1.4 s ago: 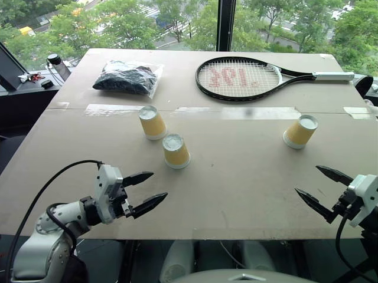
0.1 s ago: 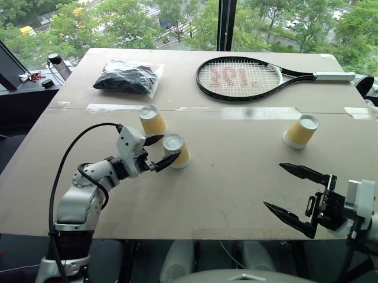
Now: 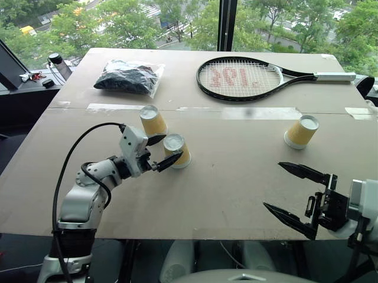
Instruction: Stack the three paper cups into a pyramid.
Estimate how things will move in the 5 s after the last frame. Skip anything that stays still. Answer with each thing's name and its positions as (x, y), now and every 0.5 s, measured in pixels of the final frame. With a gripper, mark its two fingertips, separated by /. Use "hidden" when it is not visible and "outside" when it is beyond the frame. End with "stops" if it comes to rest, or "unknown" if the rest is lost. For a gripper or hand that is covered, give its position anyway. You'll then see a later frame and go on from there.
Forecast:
yellow paper cup: (176, 152) (201, 141) (226, 130) (245, 122) (246, 123) (247, 124) (246, 126) (246, 127) (241, 126) (235, 127) (239, 127)
left gripper: (167, 135)/(183, 152) (194, 125)/(209, 140) (221, 115)/(235, 128) (242, 107)/(255, 120) (243, 109)/(256, 121) (244, 109)/(258, 122) (243, 109)/(258, 125) (243, 112)/(257, 126) (237, 112)/(250, 125) (205, 111)/(222, 125) (145, 107)/(168, 115)
right gripper: (278, 163)/(262, 202) (287, 163)/(267, 196) (297, 163)/(273, 190) (307, 165)/(278, 186) (321, 160)/(292, 180) (327, 150)/(305, 175) (325, 152)/(304, 178) (324, 152)/(304, 179) (324, 154)/(303, 180) (321, 154)/(300, 181) (312, 153)/(292, 180)

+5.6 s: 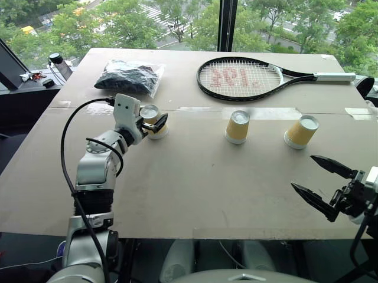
yellow paper cup: (154, 122) (187, 125) (210, 128) (214, 128) (215, 127) (213, 127) (213, 127) (213, 127) (211, 127) stops
yellow paper cup: (301, 131) (301, 131) (301, 131) (301, 131) (301, 131) (301, 131) (301, 131) (301, 131) (285, 111) (247, 88) (227, 100)
left gripper: (148, 107)/(168, 114) (181, 109)/(198, 119) (205, 111)/(219, 124) (210, 112)/(224, 125) (210, 111)/(223, 125) (201, 111)/(214, 127) (198, 120)/(209, 139) (200, 130)/(208, 155) (186, 135)/(197, 157) (157, 142)/(170, 158) (139, 144)/(153, 162)
right gripper: (310, 156)/(291, 183) (313, 156)/(292, 183) (316, 159)/(293, 185) (317, 159)/(294, 185) (318, 159)/(294, 184) (320, 153)/(294, 177) (318, 134)/(295, 149) (314, 119)/(294, 122) (296, 94)/(277, 104) (256, 65)/(237, 83) (233, 79)/(216, 100)

